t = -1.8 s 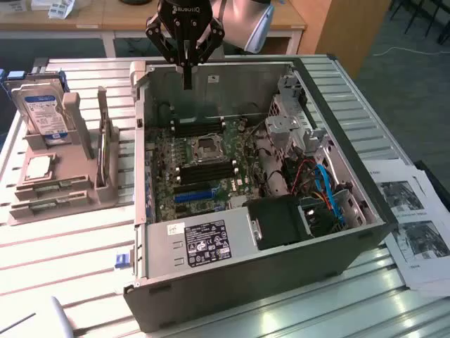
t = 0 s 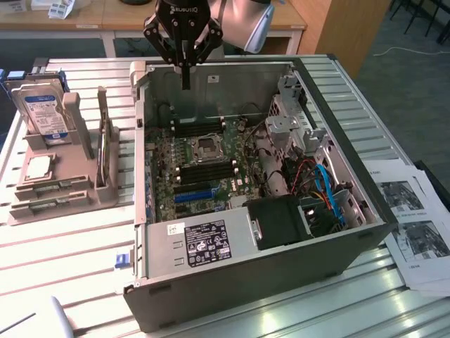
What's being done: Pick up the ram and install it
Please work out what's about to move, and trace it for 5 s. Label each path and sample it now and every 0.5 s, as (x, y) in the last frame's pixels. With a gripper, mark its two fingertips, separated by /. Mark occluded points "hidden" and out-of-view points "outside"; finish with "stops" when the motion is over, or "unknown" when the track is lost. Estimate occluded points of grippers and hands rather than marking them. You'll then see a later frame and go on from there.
black robot gripper: (184, 89)/(188, 89) (178, 90)/(183, 90) (172, 90)/(177, 90) (166, 91)/(170, 91) (158, 92)/(162, 92) (151, 93)/(155, 93) (145, 94)/(149, 94) (139, 96)/(143, 96) (131, 97)/(136, 97) (123, 99)/(128, 99) (115, 101)/(120, 101)

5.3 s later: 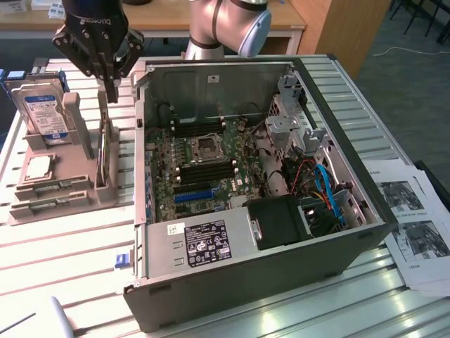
black robot gripper: (110, 102)/(115, 102) (102, 105)/(107, 105) (93, 106)/(98, 106) (85, 108)/(90, 108) (76, 110)/(81, 110) (67, 112)/(72, 112) (58, 114)/(63, 114) (49, 115)/(54, 115) (43, 116)/(48, 116) stops

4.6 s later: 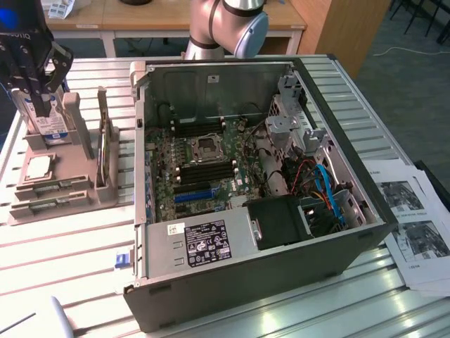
black robot gripper: (41, 116)/(46, 116) (40, 116)/(45, 116) (40, 117)/(45, 117) (40, 117)/(44, 117) (39, 117)/(44, 117) (39, 117)/(44, 117) (35, 117)/(40, 117) (32, 118)/(37, 118) stops

